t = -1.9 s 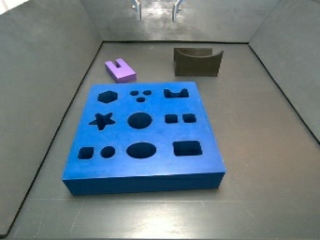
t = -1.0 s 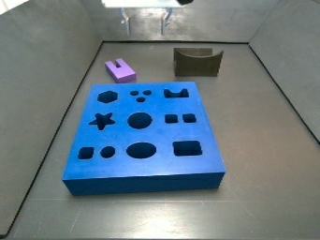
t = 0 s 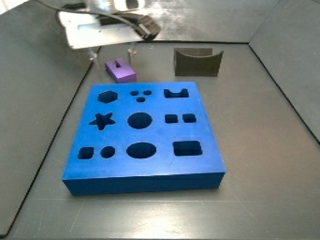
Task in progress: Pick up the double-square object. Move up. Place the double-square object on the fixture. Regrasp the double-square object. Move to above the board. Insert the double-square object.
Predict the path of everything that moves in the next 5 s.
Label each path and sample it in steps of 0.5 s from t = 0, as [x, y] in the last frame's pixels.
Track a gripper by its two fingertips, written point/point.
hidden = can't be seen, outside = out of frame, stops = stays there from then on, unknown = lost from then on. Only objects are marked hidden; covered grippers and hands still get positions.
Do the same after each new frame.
purple double-square block: [121, 71] [116, 72] [115, 73] [115, 73] [116, 70] [114, 58] [113, 47] [111, 32] [107, 10] [111, 1] hidden
gripper: [130, 65]/[102, 70] [122, 70]/[106, 73] [121, 70]/[109, 72] [121, 70]/[109, 73] [123, 67]/[110, 69] [121, 55]/[107, 57] [120, 44]/[106, 46] [118, 29]/[104, 31] [115, 10]/[100, 12] outside outside

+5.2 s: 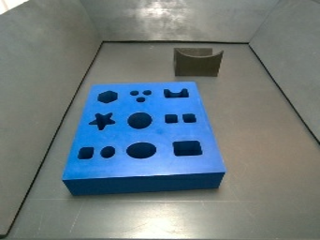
purple double-square block: hidden hidden hidden hidden [186, 0] [191, 0] [198, 2] [201, 14] [201, 32] [200, 43] [200, 53]
gripper: outside outside outside [181, 1]/[166, 0] [192, 3]/[177, 2] [201, 3]/[186, 3] [206, 3]/[191, 3] [205, 24]/[191, 24] [204, 47]/[191, 47] [211, 59]/[184, 59] [216, 42]/[187, 43]

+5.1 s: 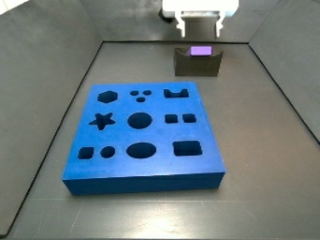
gripper: [217, 37]/[187, 38] [221, 21]/[189, 21] [228, 1]/outside [229, 2]/outside [227, 1]/outside outside outside outside [219, 2]/outside [214, 25]/[183, 25] [211, 43]/[182, 44]

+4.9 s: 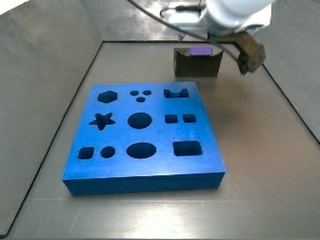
purple double-square block: [199, 55] [199, 55] [201, 48] [208, 30] [218, 8] [218, 0] hidden hidden hidden [159, 0] [166, 7]
gripper: [212, 41]/[182, 42] [211, 54]/[182, 54] [209, 49]/[195, 49] [218, 33]/[202, 32] [226, 8]/[209, 6] outside outside outside outside outside outside

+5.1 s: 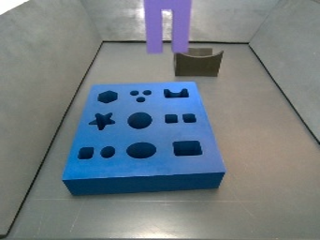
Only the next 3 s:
purple double-square block: [168, 9] [182, 29] [188, 48] [194, 66] [186, 83] [178, 96] [172, 107]
blue board with shaped holes: [143, 137] [143, 137] [143, 137] [143, 137] [143, 137] [138, 138] [134, 140]
gripper: outside [197, 17]/[168, 19] [206, 45]/[180, 47] [206, 61]/[181, 64] [199, 76]/[176, 78] [188, 90]/[166, 92] [183, 102]/[161, 105]

